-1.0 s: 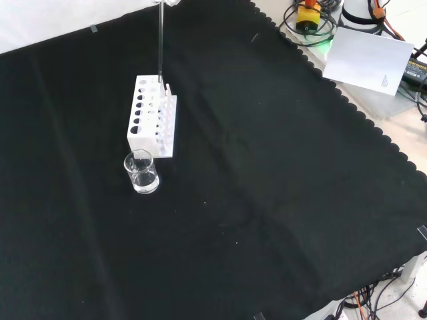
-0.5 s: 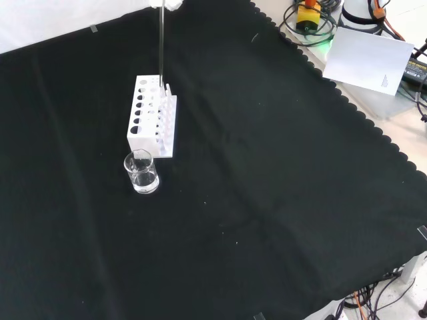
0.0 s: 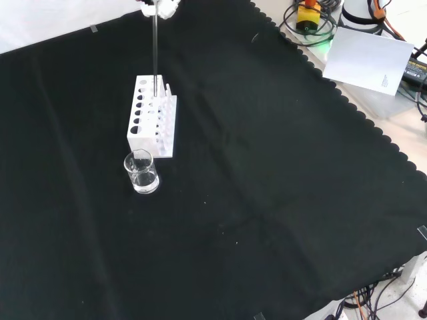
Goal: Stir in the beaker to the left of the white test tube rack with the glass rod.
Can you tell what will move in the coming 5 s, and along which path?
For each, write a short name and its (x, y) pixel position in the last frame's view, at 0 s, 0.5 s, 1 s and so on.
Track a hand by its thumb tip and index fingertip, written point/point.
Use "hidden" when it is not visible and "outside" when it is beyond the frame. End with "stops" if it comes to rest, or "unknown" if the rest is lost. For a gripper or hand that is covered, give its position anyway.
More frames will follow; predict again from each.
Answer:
glass rod: (155, 49) (143, 59) (140, 78) (137, 93) (134, 107) (133, 119) (133, 131) (133, 139) (140, 141) (143, 143) (133, 140)
white robot hand: (161, 11)/(151, 11) (148, 18)/(138, 18) (144, 38)/(134, 39) (139, 55)/(129, 57) (135, 70)/(125, 73) (132, 85)/(123, 88) (130, 99)/(121, 103) (130, 108)/(121, 113) (138, 112)/(129, 117) (142, 114)/(133, 119) (130, 109)/(121, 114)

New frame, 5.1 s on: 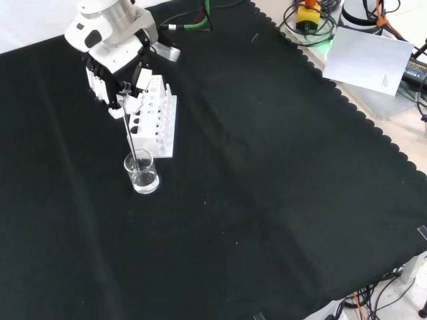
glass rod: (131, 139) (130, 134) (140, 143) (133, 142) (127, 142) (129, 142) (130, 142) (123, 142) (129, 126) (141, 130) (138, 148)
white robot hand: (128, 108)/(119, 113) (127, 102)/(118, 107) (138, 112)/(129, 117) (130, 112)/(121, 117) (123, 111)/(114, 116) (125, 111)/(116, 116) (127, 111)/(118, 115) (117, 111)/(107, 116) (125, 93)/(115, 97) (140, 97)/(131, 102) (135, 118)/(126, 123)

